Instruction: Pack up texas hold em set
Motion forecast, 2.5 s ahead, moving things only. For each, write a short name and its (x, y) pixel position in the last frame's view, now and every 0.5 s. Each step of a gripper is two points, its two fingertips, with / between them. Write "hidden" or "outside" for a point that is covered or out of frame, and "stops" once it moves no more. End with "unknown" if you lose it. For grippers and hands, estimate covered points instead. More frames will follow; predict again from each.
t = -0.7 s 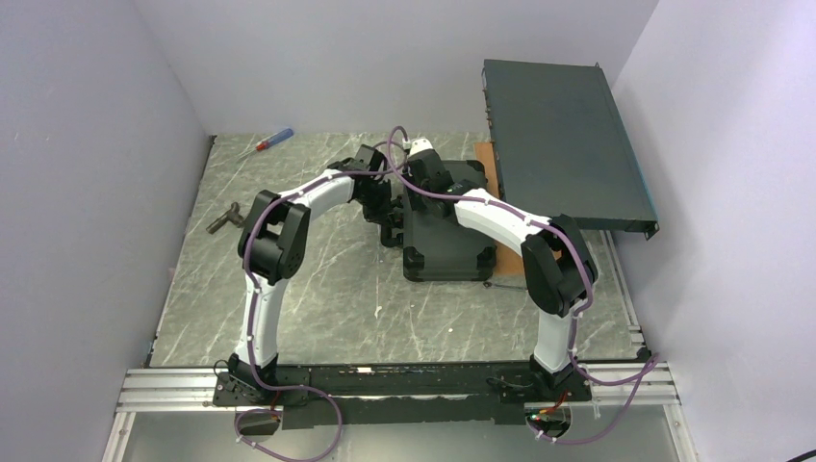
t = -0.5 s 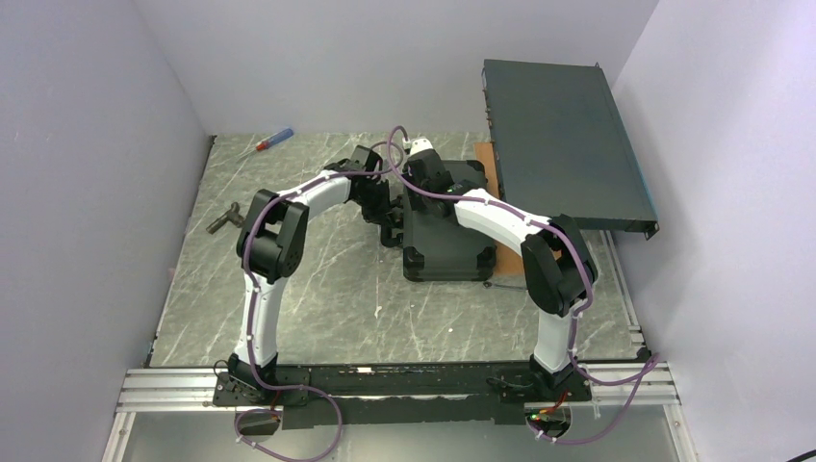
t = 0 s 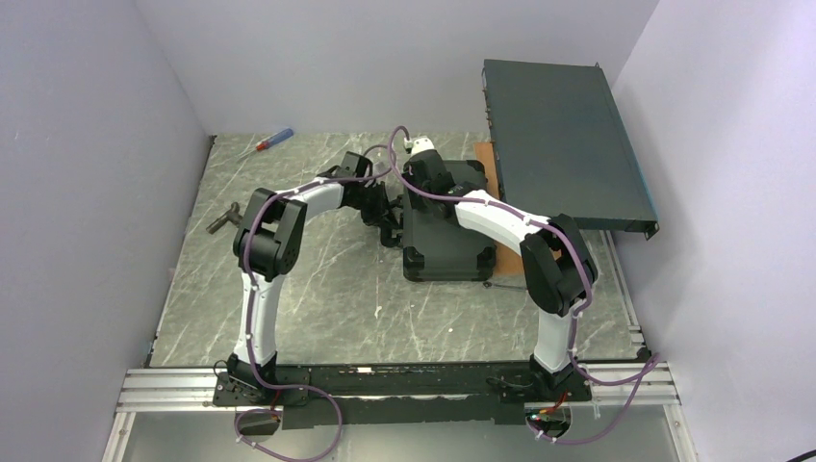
robot's left gripper: (402, 228)/(402, 228) (400, 228)/(400, 228) (395, 211)/(395, 211) (368, 191)/(377, 189) (295, 166)/(329, 165) (236, 166)/(282, 166)
robot's right gripper: (411, 201)/(417, 199) (411, 199)/(417, 198) (411, 199)/(417, 197) (411, 200)/(423, 196) (398, 194)/(426, 182) (432, 166)/(472, 148)

